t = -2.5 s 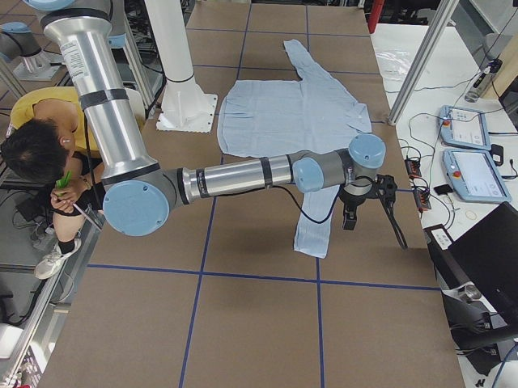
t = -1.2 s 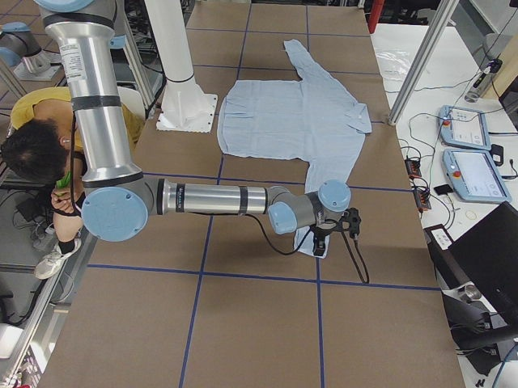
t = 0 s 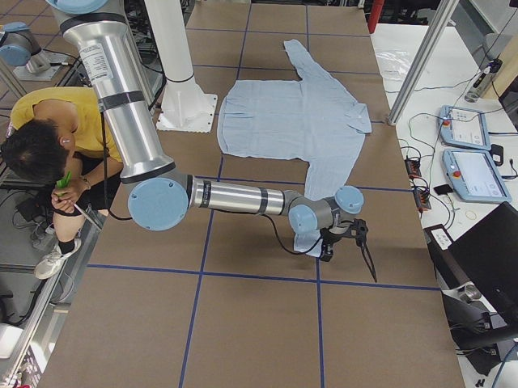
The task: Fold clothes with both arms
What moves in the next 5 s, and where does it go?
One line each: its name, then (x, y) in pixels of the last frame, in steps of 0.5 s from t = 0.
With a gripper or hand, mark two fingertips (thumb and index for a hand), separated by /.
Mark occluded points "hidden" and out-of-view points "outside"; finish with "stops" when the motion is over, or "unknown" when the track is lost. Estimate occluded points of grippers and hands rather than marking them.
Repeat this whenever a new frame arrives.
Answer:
robot's right gripper: (322, 239)/(322, 258) (320, 244)/(319, 261) (320, 247)/(319, 260) (323, 248)/(323, 248) (325, 243)/(325, 244) (328, 239)/(325, 254) (334, 241)/(328, 262) (329, 243)/(322, 261) (326, 244)/(320, 260) (325, 245)/(321, 255) (326, 242)/(325, 244)

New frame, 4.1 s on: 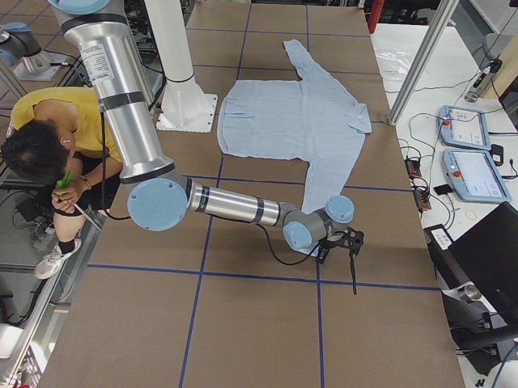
light blue shirt: (298, 132) (298, 131) (298, 130) (297, 126) (297, 123) (296, 120) (295, 117) stops
robot's left gripper: outside outside outside outside outside outside outside outside (299, 2)/(296, 7) (297, 24)/(294, 29) (293, 35)/(291, 39)
robot's right gripper: (325, 245)/(320, 259) (325, 245)/(322, 254) (326, 242)/(325, 242) (327, 229)/(327, 229) (327, 178)/(327, 178) (329, 120)/(329, 120) (321, 86)/(321, 87) (319, 83)/(312, 93) (319, 73)/(308, 87) (315, 72)/(304, 87) (313, 74)/(302, 89)

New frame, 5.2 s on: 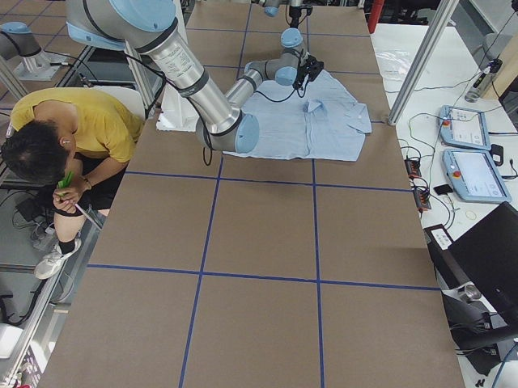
robot's left gripper: (295, 37)/(292, 41) (296, 39)/(293, 43) (295, 41)/(293, 44) (294, 44)/(294, 44) (305, 47)/(305, 47) (305, 75)/(305, 75) (307, 107)/(307, 107) (306, 111)/(309, 111) (296, 95)/(301, 94) (290, 85)/(294, 84) (290, 84)/(295, 83)
robot's right gripper: (313, 75)/(302, 89) (313, 76)/(302, 90) (313, 77)/(302, 91) (314, 76)/(303, 91) (320, 92)/(309, 108) (325, 114)/(314, 130) (324, 130)/(314, 147) (322, 139)/(311, 155) (298, 138)/(287, 154) (255, 145)/(243, 158) (235, 149)/(222, 161)

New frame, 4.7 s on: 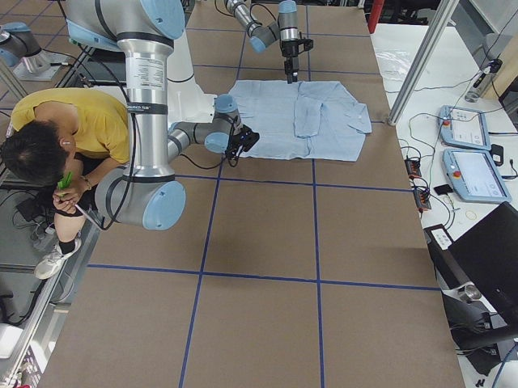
robot's left gripper: (290, 84)/(295, 83) (290, 84)/(295, 83) (290, 85)/(294, 84) (289, 85)/(294, 84) (283, 89)/(288, 90) (267, 88)/(270, 92) (253, 77)/(256, 84) (245, 78)/(247, 84) (239, 81)/(241, 86) (239, 81)/(240, 85) (239, 81)/(239, 81)
robot's right gripper: (245, 147)/(233, 160) (232, 149)/(220, 161) (230, 150)/(222, 158) (229, 153)/(229, 153) (230, 146)/(230, 146) stops

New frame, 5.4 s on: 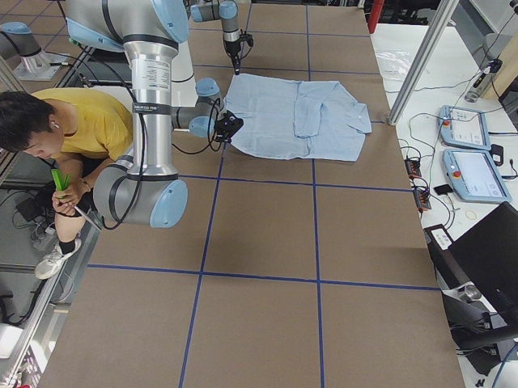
light blue shirt: (293, 119) (291, 114) (301, 115) (313, 117) (318, 118) (321, 118) stops
hand on the left: (65, 202)/(74, 210) (64, 203)/(73, 211) (64, 203)/(73, 211) (64, 203)/(73, 211) (64, 203)/(73, 211) (64, 203)/(73, 211) (64, 204)/(73, 211) (65, 205)/(72, 212) (65, 206)/(72, 213) (67, 209)/(71, 216) (72, 213)/(70, 222)
robot's left gripper: (238, 76)/(238, 76) (235, 63)/(235, 63) (251, 52)/(251, 52) (285, 49)/(285, 49) (308, 56)/(308, 56) (327, 69)/(327, 69) (335, 75)/(335, 75) (336, 77)/(336, 77) (336, 78)/(336, 78) (335, 74)/(338, 77) (334, 71)/(339, 75)
robot's right gripper: (230, 142)/(230, 142) (225, 130)/(225, 130) (242, 122)/(242, 122) (280, 121)/(280, 121) (309, 129)/(308, 129) (336, 144)/(336, 144) (346, 154)/(346, 154) (346, 156)/(346, 156) (347, 153)/(347, 154) (347, 140)/(336, 153) (315, 144)/(302, 158)

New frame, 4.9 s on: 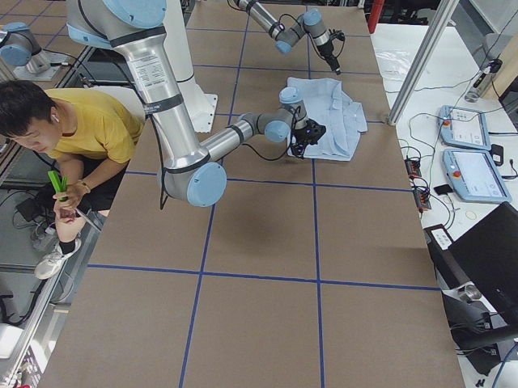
light blue shirt: (323, 120) (323, 120) (322, 120) (320, 121) (315, 122) (289, 128) (263, 134) (255, 136) stops
green-handled reacher tool: (83, 216) (81, 216) (78, 218) (71, 224) (66, 230) (65, 232) (65, 234) (66, 233) (67, 229) stops
hand on the left: (70, 213)/(69, 221) (81, 213)/(82, 223) (84, 214)/(86, 225) (76, 217)/(76, 227) (69, 219)/(67, 228) stops
hand on the right: (53, 196)/(59, 204) (51, 196)/(58, 203) (50, 194)/(56, 201) (50, 187)/(53, 194) (50, 182)/(51, 189) (51, 183)/(51, 190) stops
robot's left gripper: (334, 71)/(339, 75) (334, 71)/(338, 74) (333, 70)/(338, 74) (333, 70)/(337, 74) (333, 70)/(337, 73) (323, 68)/(327, 70) (310, 67)/(315, 67) (284, 76)/(291, 76) (271, 90)/(278, 92) (270, 96)/(275, 98) (289, 92)/(289, 93)
robot's right gripper: (318, 144)/(306, 157) (300, 147)/(287, 161) (296, 151)/(288, 159) (291, 148)/(291, 148) (261, 147)/(261, 147) (205, 137)/(205, 137) (196, 125)/(187, 129) (246, 115)/(228, 124) (275, 119)/(257, 129) stops

